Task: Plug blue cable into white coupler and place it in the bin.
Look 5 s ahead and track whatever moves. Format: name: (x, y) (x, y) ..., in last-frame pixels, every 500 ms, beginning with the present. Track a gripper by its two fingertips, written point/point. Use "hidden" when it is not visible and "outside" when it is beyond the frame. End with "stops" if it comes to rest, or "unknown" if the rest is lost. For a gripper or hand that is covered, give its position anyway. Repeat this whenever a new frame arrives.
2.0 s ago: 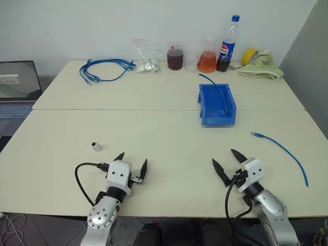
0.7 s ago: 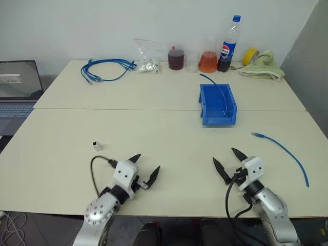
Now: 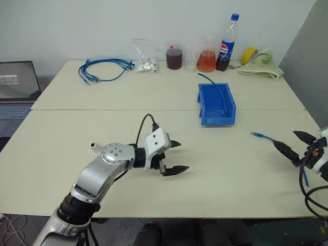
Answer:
short blue ethernet cable: (286, 150) (286, 150) (284, 151) (272, 153) (242, 155) (208, 162) (201, 165) stops
left gripper: (181, 145)/(190, 167) (192, 146)/(198, 171) (194, 149)/(200, 174) (183, 157)/(190, 181) (163, 166)/(169, 190) (146, 171)/(153, 193) (144, 171)/(152, 192) (144, 170)/(153, 191) (141, 164)/(153, 183) (139, 158)/(153, 176) (144, 158)/(156, 177)
right gripper: (272, 141)/(293, 132) (278, 146)/(293, 137) (276, 148)/(283, 144) (265, 151)/(266, 149) (231, 153)/(232, 150) (198, 161)/(199, 159) (192, 165)/(193, 160) (193, 168)/(194, 150) (197, 169)/(198, 146) (199, 173)/(200, 149) (204, 182)/(205, 156)

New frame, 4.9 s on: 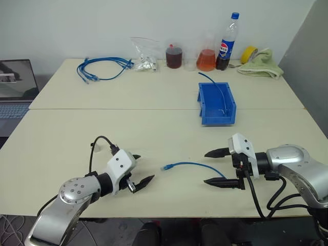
short blue ethernet cable: (201, 165) (201, 165) (201, 165) (203, 165) (205, 159) (208, 142) (218, 146) (218, 146) (218, 147) (218, 147) (222, 146)
left gripper: (141, 156)/(155, 175) (153, 163)/(161, 183) (162, 159)/(167, 174) (167, 165)/(171, 172) (171, 164)/(173, 169) (173, 154)/(175, 158) (178, 157)/(180, 162) (181, 157)/(183, 162) (181, 159)/(183, 164) (181, 159)/(184, 166) (173, 155)/(179, 170)
right gripper: (203, 181)/(204, 156) (207, 185)/(207, 158) (206, 185)/(207, 159) (204, 183)/(206, 157) (201, 186)/(204, 160) (199, 194)/(202, 170) (194, 167)/(198, 151) (186, 163)/(189, 149) (185, 158)/(186, 152) (185, 157)/(186, 154) (189, 157)/(190, 153)

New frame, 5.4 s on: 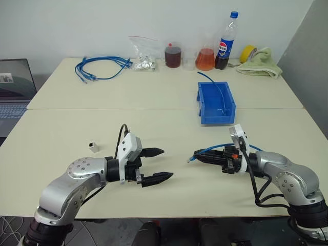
white coupler: (96, 147) (96, 147) (96, 147) (96, 147) (96, 147) (97, 146) (109, 149) (128, 153) (132, 154) (132, 156) (133, 157)
left gripper: (165, 151)/(174, 174) (129, 160)/(147, 172) (86, 169)/(113, 169) (80, 153)/(107, 150) (83, 147)/(108, 145) (91, 145)/(104, 143) (106, 148)/(114, 146) (126, 152)/(134, 151) (129, 152)/(137, 151) (128, 153)/(142, 153) (127, 154)/(147, 155)

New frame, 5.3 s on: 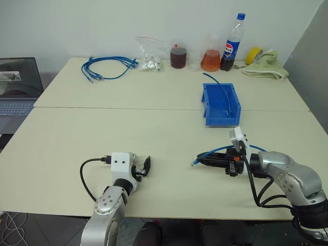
short blue ethernet cable: (229, 146) (229, 146) (229, 146) (227, 147) (224, 148) (221, 147) (220, 147) (220, 146) (220, 146) (219, 145) (213, 143)
white coupler: (133, 158) (133, 158) (133, 158) (132, 159) (130, 159) (129, 159) (129, 159) (130, 160) (136, 162) (151, 165) (160, 165)
left gripper: (126, 154)/(150, 156) (118, 154)/(141, 158) (128, 157)/(148, 165) (127, 156)/(141, 169) (125, 154)/(133, 173) (125, 152)/(129, 174) (128, 151)/(131, 171) (132, 154)/(134, 170) (139, 160)/(141, 168) (152, 162)/(155, 172) (161, 163)/(164, 172)
right gripper: (196, 159)/(197, 155) (196, 159)/(197, 155) (197, 159)/(198, 155) (195, 162)/(196, 158) (191, 164)/(192, 160) (188, 165)/(189, 161) (187, 165)/(188, 160) (187, 165)/(188, 160) (188, 164)/(189, 160) (186, 163)/(187, 158) (181, 159)/(182, 155)

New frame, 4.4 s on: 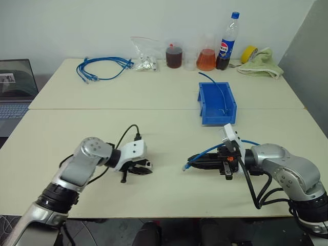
short blue ethernet cable: (220, 146) (217, 144) (201, 142) (192, 142) (188, 142) (187, 143) (184, 144) (182, 144) (182, 144) (192, 135) (207, 116)
white coupler: (149, 165) (159, 165) (160, 166) (160, 166) (160, 166) (160, 166) (160, 166) (160, 167) (159, 168) (164, 159) (179, 138)
left gripper: (150, 162)/(153, 172) (161, 162)/(163, 172) (161, 163)/(164, 172) (161, 163)/(164, 172) (161, 163)/(164, 172) (161, 163)/(164, 172) (161, 163)/(164, 173) (161, 164)/(164, 173) (159, 165)/(162, 177) (154, 157)/(160, 174) (158, 140)/(167, 157)
right gripper: (187, 163)/(188, 159) (184, 159)/(185, 155) (170, 158)/(171, 154) (163, 159)/(164, 155) (160, 160)/(161, 156) (161, 161)/(162, 158) (160, 162)/(161, 158) (158, 163)/(159, 159) (157, 162)/(158, 159) (165, 151)/(166, 148) (183, 129)/(185, 125)

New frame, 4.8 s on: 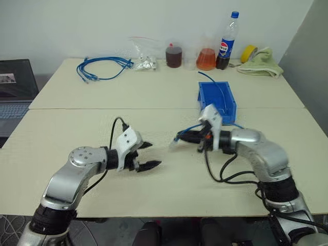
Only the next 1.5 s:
short blue ethernet cable: (206, 124) (208, 103) (209, 82) (210, 85)
white coupler: (173, 145) (187, 129) (201, 114) (208, 107)
left gripper: (153, 145)/(161, 162) (167, 133)/(176, 150) (180, 121)/(191, 138) (187, 116)/(198, 133)
right gripper: (176, 137)/(178, 133) (192, 117)/(196, 113) (207, 98)/(214, 94) (212, 93)/(226, 85)

